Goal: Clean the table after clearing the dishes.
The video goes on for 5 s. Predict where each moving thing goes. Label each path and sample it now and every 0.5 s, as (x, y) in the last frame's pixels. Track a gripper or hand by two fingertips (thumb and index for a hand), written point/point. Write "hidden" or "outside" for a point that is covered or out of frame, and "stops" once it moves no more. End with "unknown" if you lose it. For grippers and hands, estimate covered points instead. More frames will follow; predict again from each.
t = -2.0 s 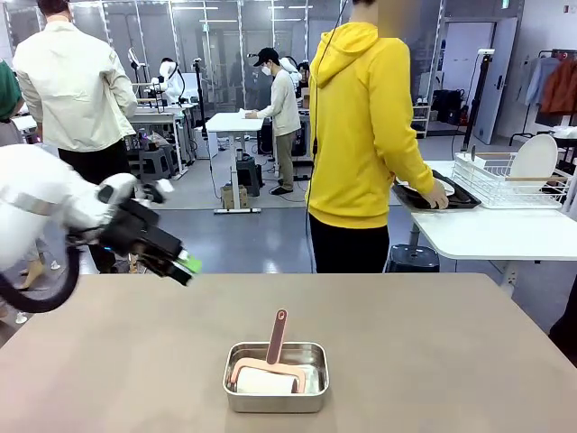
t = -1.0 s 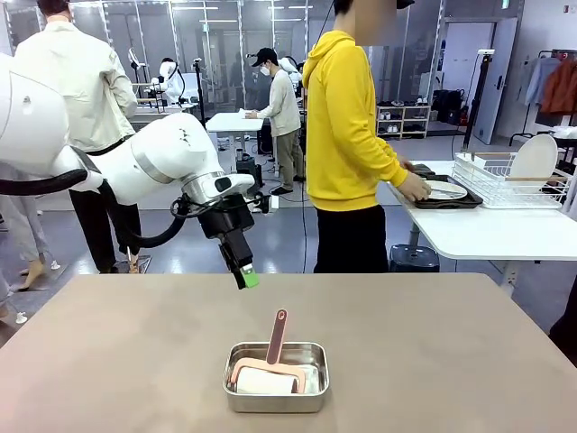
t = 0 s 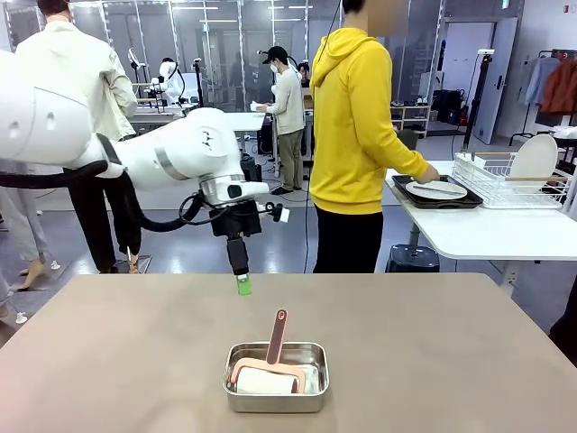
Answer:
pink lint roller: (270, 366) (270, 366) (270, 366) (270, 366) (270, 366) (270, 366) (270, 363) (272, 321) (231, 302) (179, 291) (177, 297)
dark gray cloth: (402, 145) (435, 138) (428, 135) (430, 126) (426, 120) hidden hidden hidden hidden hidden hidden
metal utensil: (436, 181) (436, 129) (431, 132) (430, 125) (430, 119) (461, 129) (472, 150) (473, 159) stops
metal table knife: (437, 189) (437, 189) (437, 189) (437, 189) (437, 189) (437, 189) (437, 189) (437, 189) (435, 181) (433, 170) hidden
hand on the right: (436, 177)/(434, 182) (435, 133)/(439, 136) (424, 134)/(426, 141) (421, 129)/(424, 135) (421, 128)/(426, 131) (464, 125)/(469, 127) (474, 140)/(477, 143) (442, 175)/(439, 179) (435, 175)/(435, 179) (436, 166)/(441, 170) (426, 160)/(430, 164)
hand on the left: (394, 130)/(399, 133) (417, 122)/(427, 114) (410, 129)/(419, 126) (412, 124)/(421, 120) (413, 120)/(422, 115) outside outside outside outside outside outside
robot's left gripper: (246, 294)/(247, 287) (255, 303)/(261, 300) (265, 319)/(273, 318) (274, 333)/(281, 332) (278, 338)/(280, 338) (278, 341)/(279, 341) (276, 338)/(277, 338) (278, 296)/(277, 297) (241, 246)/(236, 248) (163, 269)/(157, 273) (152, 287)/(146, 291)

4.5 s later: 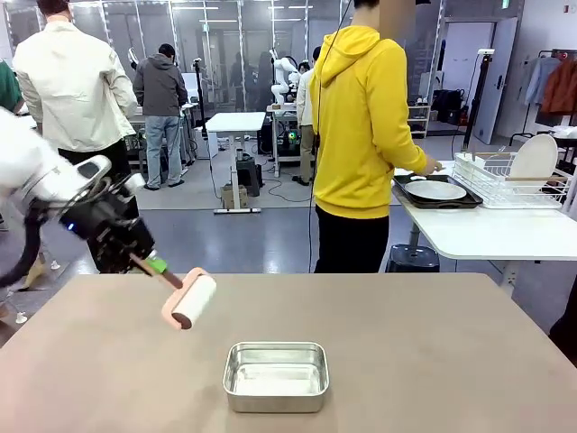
pink lint roller: (179, 291) (177, 297) (176, 303) (188, 312) (196, 322) (188, 327) (149, 325) (92, 326) (65, 313) (60, 287) (61, 287)
white plate: (436, 190) (436, 190) (436, 190) (436, 190) (436, 190) (436, 190) (436, 190) (436, 190) (434, 186) (429, 173) (433, 161)
dark gray cloth: hidden hidden (417, 154) (412, 147) hidden hidden (393, 143) hidden (408, 147) (425, 148) (436, 150)
metal table knife: (433, 170) hidden hidden hidden (450, 123) (471, 119) (474, 147) (475, 155) stops
hand on the right: (436, 166)/(441, 170) (426, 160)/(430, 164) (416, 154)/(419, 158) outside (453, 130)/(457, 135) (473, 117)/(477, 121) (479, 129)/(483, 133) (451, 181)/(448, 187) (446, 186)/(448, 193) (433, 170)/(435, 176) (433, 157)/(435, 164)
robot's left gripper: (163, 269)/(157, 273) (152, 287)/(146, 291) (153, 286)/(147, 291) (167, 296)/(162, 302) (178, 310)/(173, 316) (168, 316)/(163, 322) (133, 314)/(128, 320) (68, 314)/(63, 319) (38, 302)/(31, 307) (40, 272)/(34, 277) (38, 271)/(31, 276)

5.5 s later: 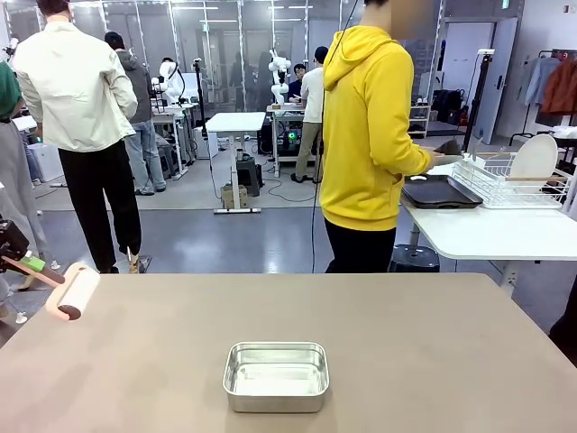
pink lint roller: (61, 286) (66, 283) (151, 273) (206, 280) (248, 305) (263, 315) (266, 324) (267, 335) (269, 345) (270, 352) (270, 361)
white plate: (433, 161) (431, 161) (430, 161) (480, 145) (516, 155) (520, 162) stops
dark gray cloth: (445, 151) (442, 148) (441, 148) hidden hidden hidden hidden hidden (410, 170) stops
hand on the right: (442, 154)/(438, 162) (438, 151)/(435, 161) (438, 151)/(435, 161) (483, 143)/(481, 152) (525, 138)/(523, 153) (535, 143)/(535, 158) (491, 165)/(493, 177) (434, 191)/(440, 199) (378, 218)/(386, 222) (372, 224)/(380, 227) (352, 223)/(360, 226)
hand on the left: (424, 151)/(435, 149) (423, 149)/(431, 148) (422, 149)/(431, 148) outside outside outside outside outside (398, 168)/(410, 168) (395, 161)/(404, 162) (395, 161)/(402, 164)
robot's left gripper: (39, 270)/(32, 275) (47, 264)/(40, 269) (145, 233)/(142, 234) (205, 252)/(205, 251) (249, 273)/(249, 269) (264, 291)/(264, 285) (268, 296)/(269, 290) (273, 310)/(273, 304) (273, 321)/(273, 313) (272, 314)/(272, 297) (272, 308)/(273, 288)

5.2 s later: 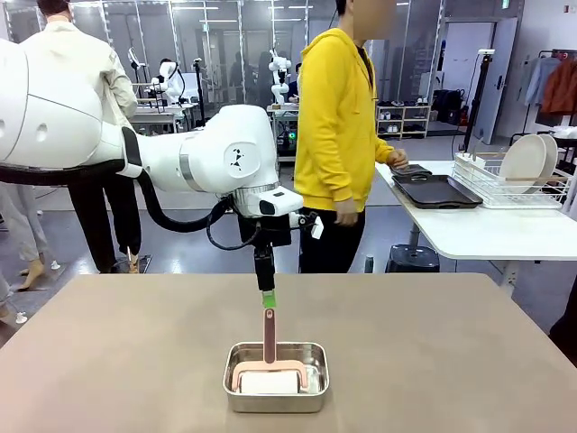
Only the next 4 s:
hand on the right: (336, 222)/(345, 226) outside (206, 243)/(206, 252) (215, 237)/(213, 244) (230, 255)/(228, 263) (234, 264)/(231, 273) (228, 265)/(224, 273) (224, 266)/(220, 273) (221, 266)/(216, 273)
hand on the left: (396, 163)/(403, 167) (346, 184)/(349, 190) (316, 230)/(322, 238) (311, 244)/(314, 252) (328, 256)/(329, 265) (338, 263)/(339, 272) (332, 265)/(335, 273) (328, 265)/(330, 273) (323, 265)/(325, 273)
robot's left gripper: (270, 305)/(271, 285) (272, 308)/(272, 288) (272, 307)/(272, 287) (268, 269)/(262, 264) (189, 199)/(186, 224) (46, 212)/(57, 242) outside stops

